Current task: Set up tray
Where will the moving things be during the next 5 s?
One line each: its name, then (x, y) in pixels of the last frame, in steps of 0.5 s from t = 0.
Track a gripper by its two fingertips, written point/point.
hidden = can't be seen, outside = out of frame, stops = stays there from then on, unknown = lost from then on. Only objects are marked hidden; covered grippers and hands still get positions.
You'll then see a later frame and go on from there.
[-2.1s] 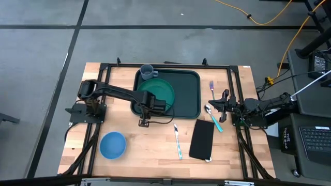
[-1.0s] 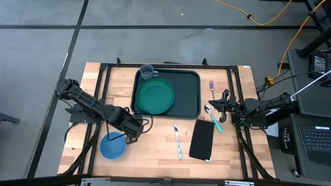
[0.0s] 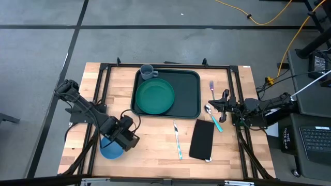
blue bowl: (113, 145) (113, 145) (113, 145) (113, 145) (113, 144) (117, 134) (123, 119) (131, 103) (141, 94) (149, 89) (151, 89)
robot's left gripper: (127, 134)/(130, 136) (125, 138)/(129, 140) (125, 143)/(129, 144) (126, 145)/(129, 146) (126, 146)/(126, 147) (128, 144)/(128, 144) (129, 130)/(129, 131) (134, 116)/(134, 116) (143, 108)/(143, 108) (149, 100)/(149, 100) (152, 102)/(152, 102)

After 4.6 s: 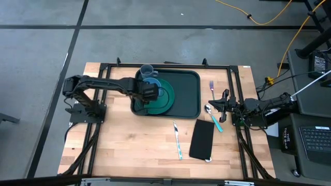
robot's left gripper: (149, 101)/(149, 101) (152, 103)/(152, 103) (153, 103)/(153, 103) (153, 99)/(153, 101) (156, 99)/(156, 102) (156, 97)/(156, 101) (151, 104)/(151, 104) (146, 109)/(146, 109) (142, 107)/(142, 107) (135, 106)/(135, 106) (133, 106)/(133, 106)
robot's right gripper: (209, 102)/(209, 101) (209, 102)/(209, 101) (208, 102)/(208, 102) (207, 102)/(208, 102) (207, 102)/(208, 102) (207, 103)/(207, 103) (207, 104)/(207, 104) (207, 104)/(207, 104) (206, 106)/(206, 105) (202, 111)/(202, 111) (201, 125)/(201, 124)

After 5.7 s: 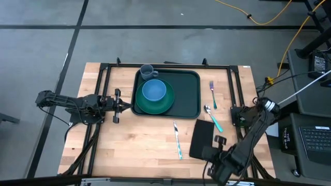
robot's right gripper: (209, 155)/(209, 155) (215, 163)/(215, 163) (213, 162)/(214, 159) (210, 163)/(210, 155) (205, 168)/(205, 160) (202, 165)/(203, 157) (205, 161)/(206, 154) (206, 159)/(207, 152) (205, 158)/(206, 152) (204, 157)/(205, 156) (205, 158)/(205, 157)

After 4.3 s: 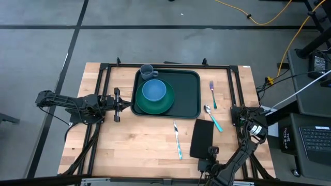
black napkin: (202, 139) (201, 141) (199, 142) (194, 145) (190, 141) (194, 127) (197, 106) (195, 94) (192, 90) (189, 85) (188, 88)
robot's right gripper: (205, 158)/(205, 154) (205, 156)/(205, 156) (204, 158)/(204, 158) (199, 154)/(199, 154) (198, 142)/(198, 142) (200, 125)/(200, 125) (207, 101)/(207, 101) (204, 93)/(204, 93) (199, 88)/(199, 87) (193, 77)/(193, 77) (190, 87)/(189, 87)

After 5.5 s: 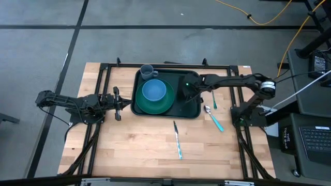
robot's right gripper: (190, 91)/(190, 91) (190, 95)/(190, 93) (191, 98)/(190, 96) (191, 98)/(191, 96) (192, 100)/(191, 95) (192, 105)/(192, 97) (191, 98)/(191, 92) (195, 91)/(197, 86) (199, 90)/(200, 88) (204, 88)/(204, 87) (206, 84)/(207, 83)

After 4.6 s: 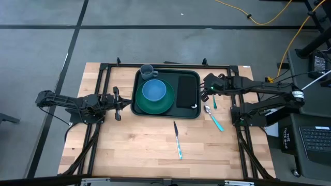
robot's left gripper: (133, 101)/(133, 101) (133, 97)/(133, 97) (133, 93)/(133, 93) stops
robot's right gripper: (204, 87)/(205, 86) (206, 83)/(207, 82) (209, 91)/(211, 89) (211, 91)/(216, 89) (211, 90)/(216, 88) (210, 90)/(215, 88) (210, 94)/(214, 92) (211, 92)/(215, 91) (211, 93)/(214, 92) (211, 93)/(212, 92) (210, 91)/(211, 91)

